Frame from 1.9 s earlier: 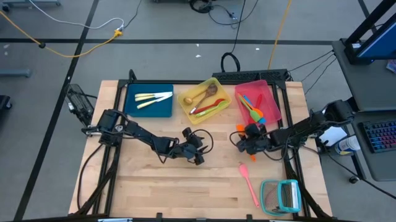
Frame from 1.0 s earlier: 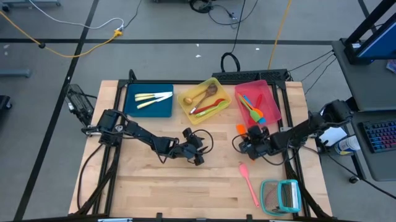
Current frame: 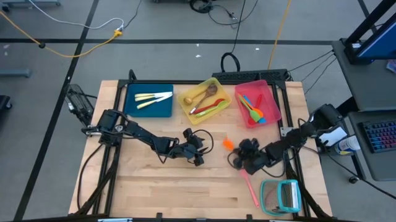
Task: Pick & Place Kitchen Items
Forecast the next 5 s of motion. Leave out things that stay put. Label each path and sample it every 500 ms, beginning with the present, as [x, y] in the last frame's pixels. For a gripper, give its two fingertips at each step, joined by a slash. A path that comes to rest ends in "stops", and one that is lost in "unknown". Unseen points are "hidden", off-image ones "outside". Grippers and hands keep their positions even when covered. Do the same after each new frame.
orange silicone spatula: [239, 155] [238, 156] [238, 156] [238, 155] [238, 155] [238, 155] [238, 155] [237, 155] [237, 155] [237, 154] [242, 146]
robot's right gripper: [234, 148]/[235, 148] [232, 151]/[232, 151] [227, 153]/[228, 151] [225, 149]/[227, 145] [225, 148]/[228, 144] [224, 150]/[229, 143] [226, 146]/[228, 144] [226, 148]/[226, 147] [224, 149]/[228, 143] [227, 147]/[231, 142] [226, 146]/[227, 145]

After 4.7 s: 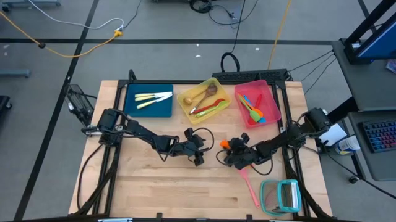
orange silicone spatula: [237, 154] [245, 142] [254, 130] [261, 111] [264, 104] [265, 103] [264, 105] stops
robot's left gripper: [206, 140]/[209, 148] [206, 140]/[209, 148] [206, 140]/[209, 148] [206, 140]/[209, 148] [206, 140]/[209, 148] [206, 139]/[209, 146] [206, 136]/[209, 143] [206, 136]/[209, 143] [206, 134]/[209, 141] stops
robot's right gripper: [227, 146]/[231, 142] [223, 147]/[224, 146] [234, 122]/[235, 121] [249, 92]/[250, 91] [255, 92]/[256, 92] [251, 88]/[251, 87] [256, 91]/[258, 89] [251, 92]/[254, 90] [236, 101]/[239, 97] [223, 137]/[224, 131] [208, 167]/[209, 161]

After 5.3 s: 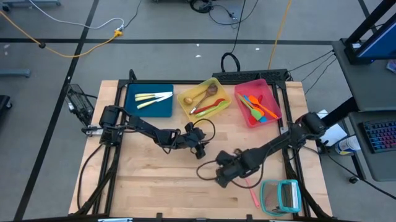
pink silicone spatula: [249, 184] [249, 184] [249, 184] [249, 184] [250, 184] [250, 184] [250, 184] [251, 184] [250, 178] [250, 155] [253, 126]
robot's right gripper: [221, 172]/[224, 167] [238, 175]/[243, 172] [241, 174]/[246, 171] [243, 170]/[247, 166] [244, 168]/[247, 164] [244, 169]/[252, 163] [244, 170]/[251, 166] [249, 169]/[252, 167] [244, 167]/[247, 165] [239, 146]/[241, 144] [244, 104]/[247, 101]

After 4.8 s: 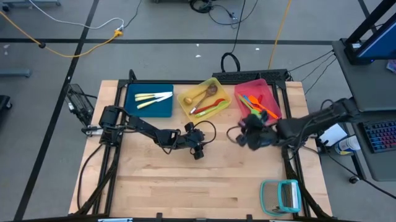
pink silicone spatula: [252, 133] [254, 116] [255, 105] stops
robot's left gripper: [205, 135]/[208, 142] [205, 134]/[208, 141] [205, 135]/[208, 142] [195, 127]/[198, 135] [169, 112]/[174, 119] [146, 113]/[149, 121] [144, 135]/[141, 145] [144, 136]/[141, 146] [150, 139]/[147, 148] [151, 131]/[151, 141] [155, 128]/[154, 137]
robot's right gripper: [238, 123]/[241, 120] [256, 89]/[259, 87] [251, 98]/[256, 95] [242, 100]/[247, 95] [242, 111]/[245, 106] [243, 119]/[243, 117] [244, 123]/[244, 123] [247, 128]/[247, 128] [254, 130]/[254, 130] [254, 132]/[254, 132] [249, 133]/[249, 133]

